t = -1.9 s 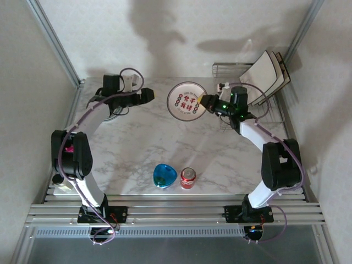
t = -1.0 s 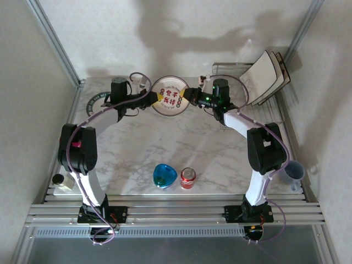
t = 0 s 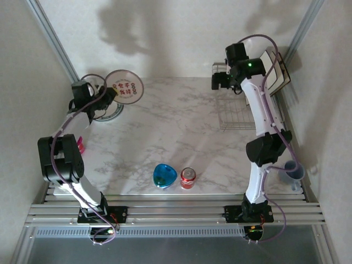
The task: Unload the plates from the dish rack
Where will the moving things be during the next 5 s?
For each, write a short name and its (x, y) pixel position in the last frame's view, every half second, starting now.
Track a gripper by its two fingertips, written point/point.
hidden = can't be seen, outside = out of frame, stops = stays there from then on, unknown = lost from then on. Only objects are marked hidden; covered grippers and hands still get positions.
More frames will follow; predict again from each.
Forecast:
round plate with red characters: (124, 87) (112, 95) (108, 98) (103, 102) (103, 104) (103, 105) stops
robot's left gripper: (117, 93)/(118, 92) (106, 101)/(106, 101) (99, 107)/(99, 107) (99, 109)/(99, 108) (95, 110)/(98, 105) (94, 113)/(102, 103) (89, 112)/(103, 103) (91, 115)/(106, 107) (93, 108)/(111, 101) (96, 99)/(117, 96) (99, 105)/(120, 103)
robot's right gripper: (217, 86)/(239, 86) (230, 100)/(251, 97) (230, 102)/(251, 99) (229, 101)/(250, 98) (229, 101)/(250, 98) (230, 100)/(251, 97) (230, 100)/(251, 97) (233, 99)/(255, 96) (242, 92)/(264, 91) (256, 87)/(276, 89) (257, 75)/(277, 78)

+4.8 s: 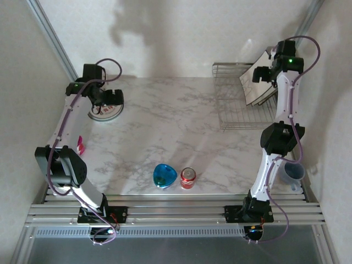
square white plate with dark rim: (259, 78) (259, 78) (259, 78) (259, 78) (259, 78) (258, 77) (258, 75) (257, 75) (259, 75) (265, 70) (260, 65)
robot's left gripper: (98, 102)/(119, 99) (100, 106)/(120, 104) (103, 103)/(123, 102) (104, 104)/(124, 102) (105, 103)/(125, 101) (106, 103)/(125, 102) (106, 103)/(125, 102) (105, 102)/(125, 101) (108, 103)/(128, 102) (110, 106)/(130, 105) (110, 106)/(130, 105)
robot's right gripper: (258, 79)/(279, 81) (257, 74)/(275, 77) (263, 66)/(281, 68) (261, 70)/(279, 73) (262, 72)/(275, 74) (264, 76)/(273, 77) (265, 72)/(266, 72) (264, 72)/(266, 72) (265, 73)/(266, 74) (272, 67)/(274, 67) (269, 62)/(270, 62)

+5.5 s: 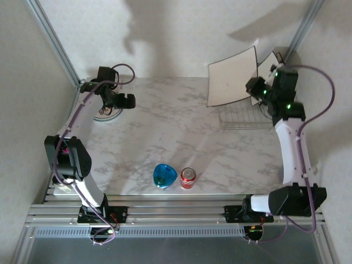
square white plate with dark rim: (232, 78) (218, 87) (203, 96) (190, 100) (181, 97) (176, 94) (166, 94) (153, 95) (141, 96) (144, 99) (147, 101)
robot's left gripper: (112, 105)/(132, 104) (116, 107)/(135, 106) (134, 101)/(149, 98) (157, 100)/(163, 95) (160, 101)/(165, 96) (163, 99)/(163, 99) (162, 99)/(163, 99) (155, 91)/(155, 91) (135, 108)/(135, 107) (141, 113)/(141, 112) (145, 117)/(145, 116)
robot's right gripper: (249, 83)/(250, 84) (232, 107)/(232, 108) (221, 103)/(221, 104) (207, 105)/(208, 106) (200, 103)/(200, 104) (195, 100)/(196, 100) (190, 91)/(197, 101) (212, 84)/(231, 89) (228, 91)/(251, 90) (227, 94)/(250, 93) (227, 96)/(250, 95)

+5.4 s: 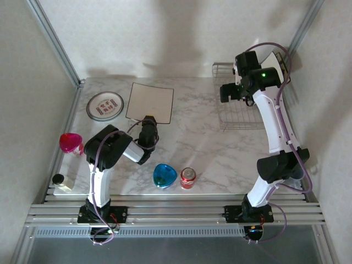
robot's left gripper: (150, 116)/(150, 115) (149, 118)/(149, 117) (151, 119)/(151, 119) (153, 120)/(153, 119) (153, 120)/(153, 116) (153, 121)/(152, 112) (153, 121)/(152, 106) (154, 122)/(153, 106) (152, 126)/(153, 109) (149, 123)/(151, 106) (135, 97)/(149, 84)
robot's right gripper: (227, 97)/(249, 95) (226, 98)/(249, 96) (225, 99)/(248, 96) (225, 99)/(248, 96) (225, 99)/(248, 96) (224, 99)/(246, 97) (224, 99)/(247, 96) (225, 99)/(247, 96) (224, 99)/(247, 97) (224, 98)/(246, 96) (236, 89)/(259, 89)

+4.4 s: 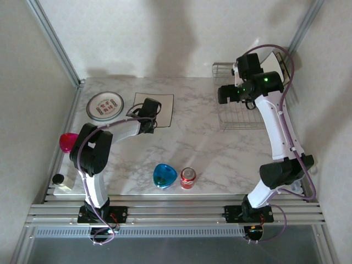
robot's left gripper: (150, 125)/(152, 107) (142, 109)/(152, 93) (110, 78)/(133, 78) (107, 88)/(127, 87) stops
robot's right gripper: (224, 98)/(247, 96) (229, 94)/(252, 93) (253, 87)/(276, 89) (266, 83)/(287, 87) (269, 78)/(290, 82) (265, 78)/(284, 82) (266, 75)/(283, 78) (267, 75)/(279, 77) (272, 73)/(273, 73) (270, 72)/(271, 72) (268, 75)/(269, 75)

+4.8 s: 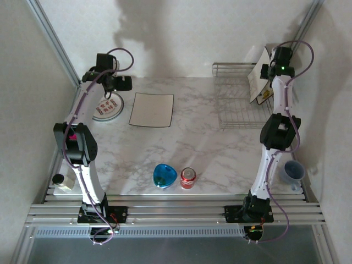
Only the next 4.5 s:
square white plate with dark rim: (262, 75) (263, 81) (270, 70) (258, 70) (240, 78) (218, 92) (210, 94) (201, 93) (191, 90) (187, 88)
robot's left gripper: (108, 85)/(128, 84) (110, 90)/(129, 90) (110, 92)/(129, 92) (111, 94)/(131, 93) (112, 93)/(132, 93) (117, 93)/(137, 93) (127, 92)/(145, 91) (166, 91)/(174, 88) (172, 93)/(176, 90) (174, 93)/(174, 93)
robot's right gripper: (268, 72)/(270, 72) (270, 77)/(271, 77) (278, 69)/(279, 69) (270, 65)/(271, 65) (252, 81)/(253, 82) (232, 98)/(232, 99) (230, 101)/(231, 102) (218, 100)/(218, 101) (208, 96)/(208, 97) (206, 94)/(206, 94)

